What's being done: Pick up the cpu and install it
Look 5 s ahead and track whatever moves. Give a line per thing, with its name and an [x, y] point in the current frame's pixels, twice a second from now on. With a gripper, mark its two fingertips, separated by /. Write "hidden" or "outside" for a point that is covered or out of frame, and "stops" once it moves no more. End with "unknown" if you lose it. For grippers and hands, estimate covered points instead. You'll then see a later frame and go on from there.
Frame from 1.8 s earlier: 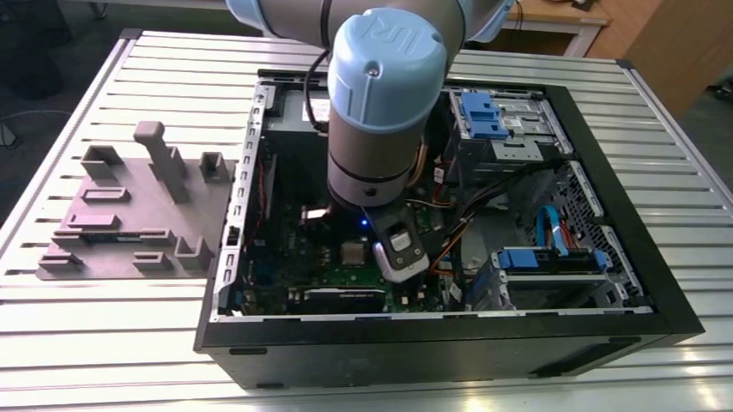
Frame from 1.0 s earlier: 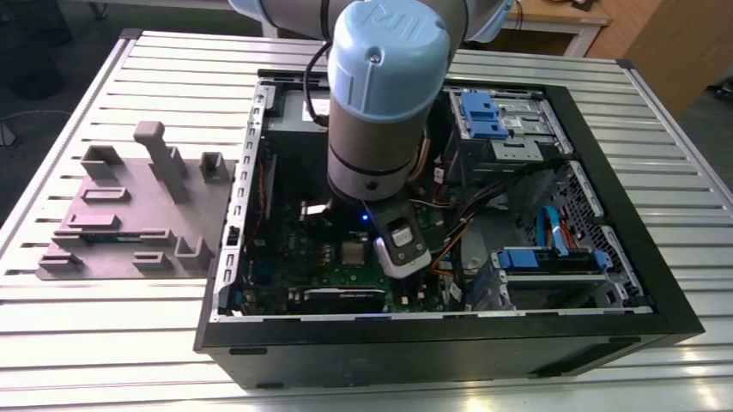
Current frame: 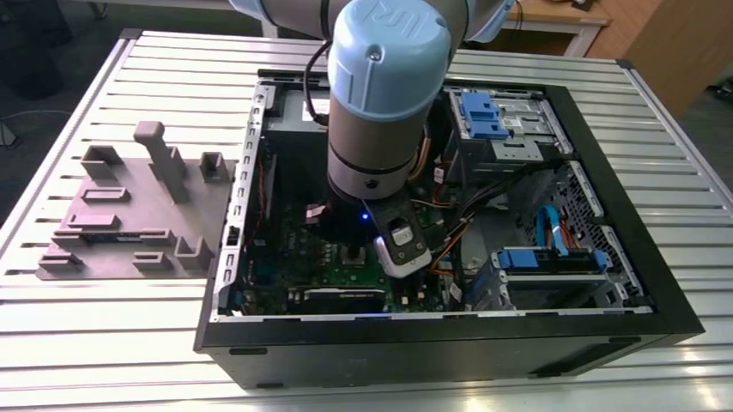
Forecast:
gripper: [361, 254]/[356, 254] [359, 254]/[358, 254] [359, 254]/[358, 254] [359, 254]/[358, 254] [359, 250]/[359, 250] [360, 242]/[359, 242] [361, 233]/[360, 233] [361, 231]/[360, 231] [361, 231]/[361, 231] [368, 230]/[367, 230] [370, 230]/[370, 230]

